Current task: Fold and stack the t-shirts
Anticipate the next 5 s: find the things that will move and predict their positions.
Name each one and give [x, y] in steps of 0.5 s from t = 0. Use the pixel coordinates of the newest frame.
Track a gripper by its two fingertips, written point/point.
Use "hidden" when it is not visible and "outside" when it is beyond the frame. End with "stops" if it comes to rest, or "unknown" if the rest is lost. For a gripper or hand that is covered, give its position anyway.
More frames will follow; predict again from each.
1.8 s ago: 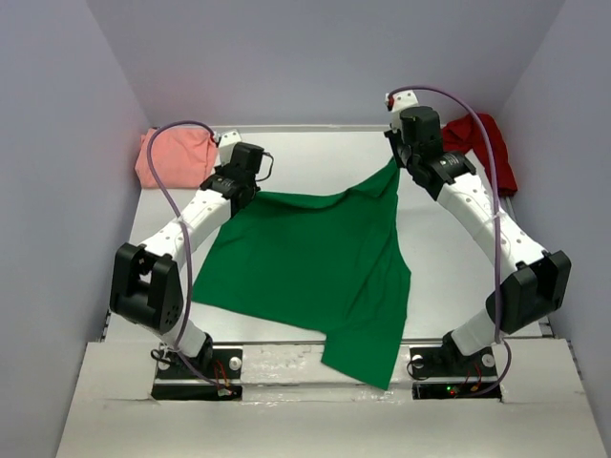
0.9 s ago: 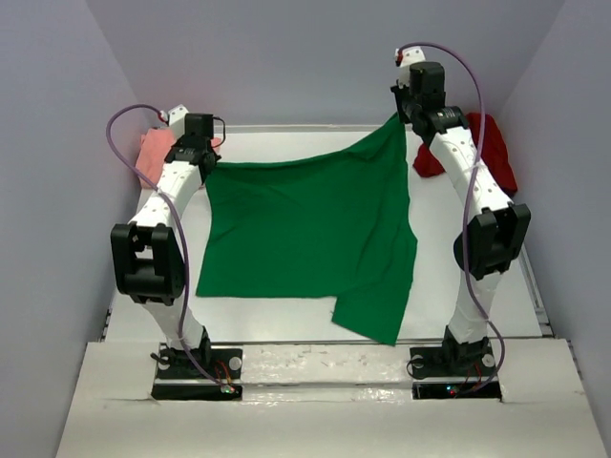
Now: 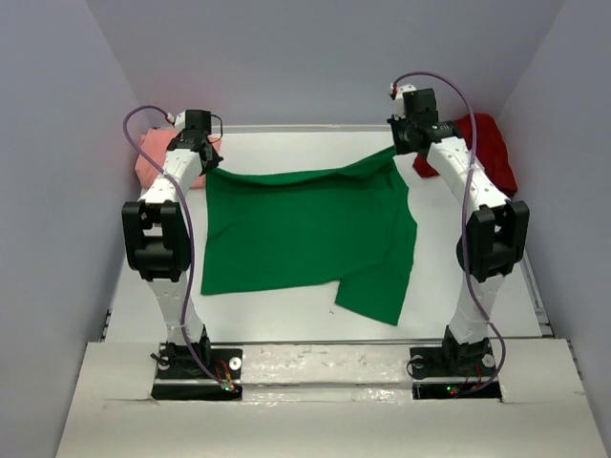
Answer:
green t-shirt: [311, 233] [313, 238] [313, 240] [313, 241] stops
robot's left gripper: [210, 167]/[210, 167] [210, 186]/[210, 186] [208, 190]/[208, 190] [208, 204]/[208, 204] [210, 212]/[211, 211] [204, 222]/[222, 212] [190, 203]/[210, 191] [199, 196]/[220, 186] [237, 186]/[237, 186] [246, 189]/[246, 189] [248, 194]/[248, 194]
robot's right gripper: [402, 145]/[402, 145] [404, 161]/[404, 161] [402, 181]/[402, 181] [408, 184]/[408, 184] [408, 197]/[408, 197] [408, 214]/[408, 214] [408, 233]/[408, 233] [408, 218]/[420, 217] [404, 192]/[404, 192] [382, 179]/[382, 179] [380, 197]/[380, 197]

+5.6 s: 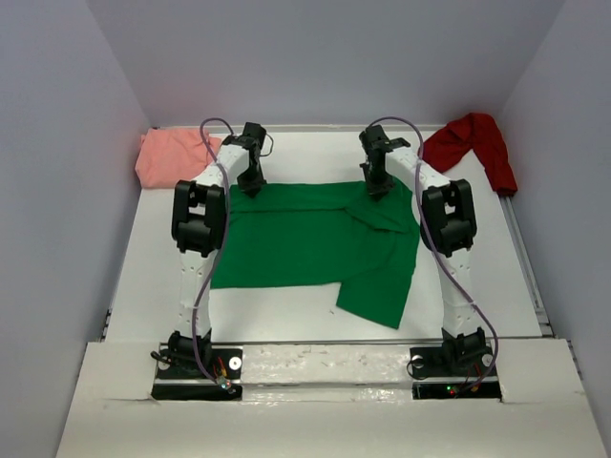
green t-shirt: [317, 243] [320, 229] [320, 220] stops
robot's left gripper: [254, 197]/[254, 197] [258, 185]/[258, 185] [258, 178]/[258, 178] [259, 175]/[259, 175] [248, 99]/[259, 97] [240, 245]/[252, 241] [217, 237]/[228, 230] stops
robot's right gripper: [378, 198]/[378, 198] [383, 185]/[383, 185] [385, 179]/[385, 179] [386, 176]/[386, 176] [417, 113]/[419, 113] [416, 237]/[433, 239] [399, 264]/[414, 269] [399, 296]/[410, 300] [394, 288]/[404, 291] [388, 287]/[398, 291] [390, 293]/[397, 296]

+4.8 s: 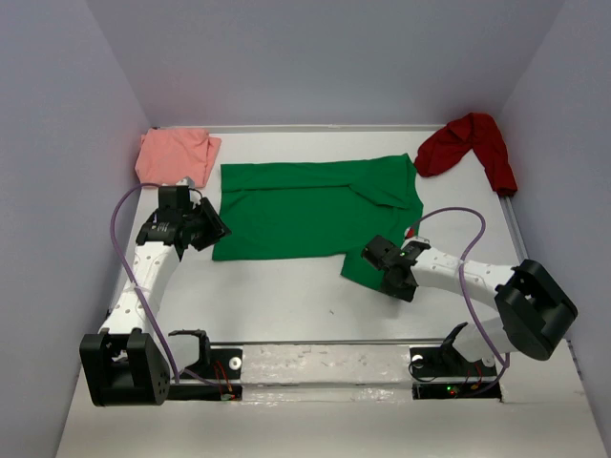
robot's left gripper: [219, 238]/[230, 231] [217, 238]/[227, 231] [212, 257]/[217, 254] [215, 263]/[224, 258] [208, 259]/[217, 253] [210, 261]/[219, 256] [215, 255]/[215, 255] [209, 245]/[209, 245] stops
robot's right gripper: [390, 292]/[401, 296] [393, 295]/[393, 295] [389, 294]/[389, 294] [389, 290]/[389, 290] [389, 290]/[389, 290] [389, 290]/[389, 290] [388, 291]/[388, 291] [396, 287]/[396, 287] [408, 267]/[408, 267] [411, 249]/[411, 249] [434, 234]/[434, 234]

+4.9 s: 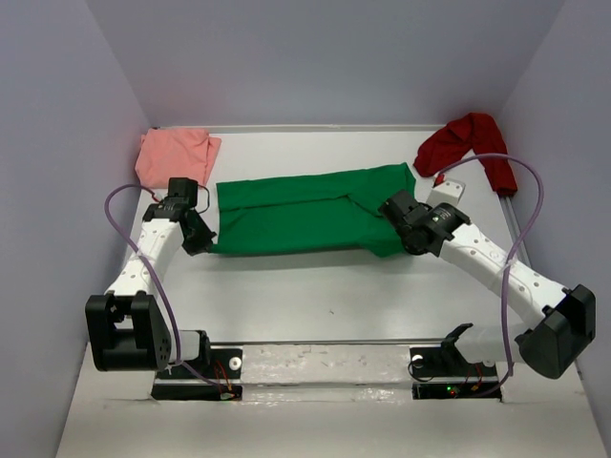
robot's left gripper: [207, 249]/[207, 249] [206, 242]/[206, 242] [206, 221]/[206, 221] [213, 219]/[213, 219] [214, 212]/[214, 212] [220, 213]/[220, 213] [223, 209]/[223, 209] [223, 211]/[223, 211] [223, 207]/[223, 207] [224, 210]/[224, 210] [207, 210]/[228, 201]
robot's right gripper: [435, 236]/[435, 236] [432, 227]/[432, 227] [429, 213]/[429, 213] [428, 213]/[428, 213] [429, 207]/[429, 207] [424, 198]/[424, 198] [421, 193]/[421, 193] [422, 188]/[422, 188] [423, 187]/[423, 187] [419, 187]/[419, 187] [414, 182]/[414, 182]

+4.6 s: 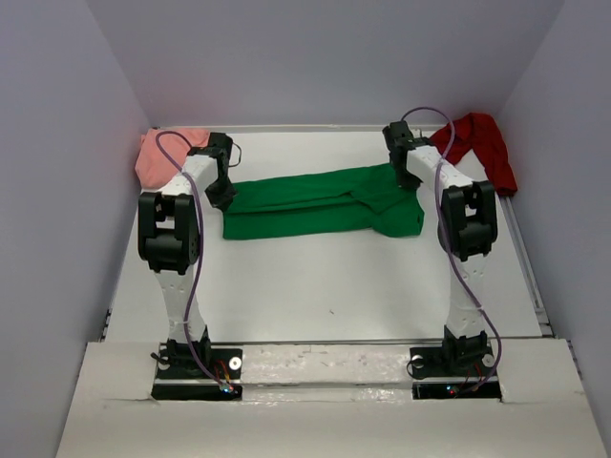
robot's left gripper: [224, 210]/[224, 210] [203, 206]/[227, 196] [231, 198]/[256, 190] [243, 209]/[268, 203] [244, 217]/[269, 211] [257, 213]/[257, 213] [245, 219]/[245, 219] [230, 228]/[236, 225] [226, 240]/[236, 235] [221, 241]/[231, 236] [225, 235]/[234, 231]
robot's right gripper: [418, 188]/[418, 188] [414, 180]/[414, 180] [410, 179]/[410, 179] [404, 177]/[413, 176] [405, 166]/[408, 166] [414, 213]/[414, 213] [410, 224]/[431, 225] stops

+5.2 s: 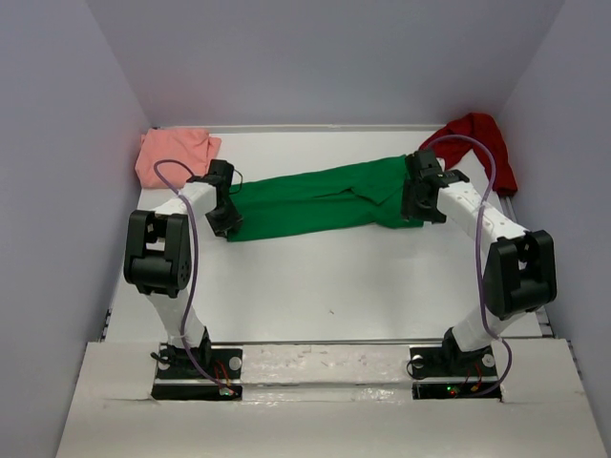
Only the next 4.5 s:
green t-shirt: [326, 198] [327, 199] [327, 199] [327, 199] [327, 200] [331, 205] [334, 208] [331, 210] stops
robot's left gripper: [227, 236]/[236, 232] [234, 238]/[234, 238] [234, 238]/[234, 238] [234, 238]/[234, 238] [237, 239]/[237, 239] [237, 244]/[237, 244] [231, 244]/[231, 244] [235, 245]/[235, 245] [236, 243]/[237, 243] [229, 245]/[229, 245]
robot's right gripper: [411, 219]/[433, 221] [418, 223]/[439, 226] [415, 221]/[432, 223] [417, 209]/[426, 210] [423, 211]/[423, 211] [438, 213]/[438, 213] [445, 215]/[445, 215] [441, 210]/[455, 212] [408, 194]/[422, 195] [397, 195]/[411, 195]

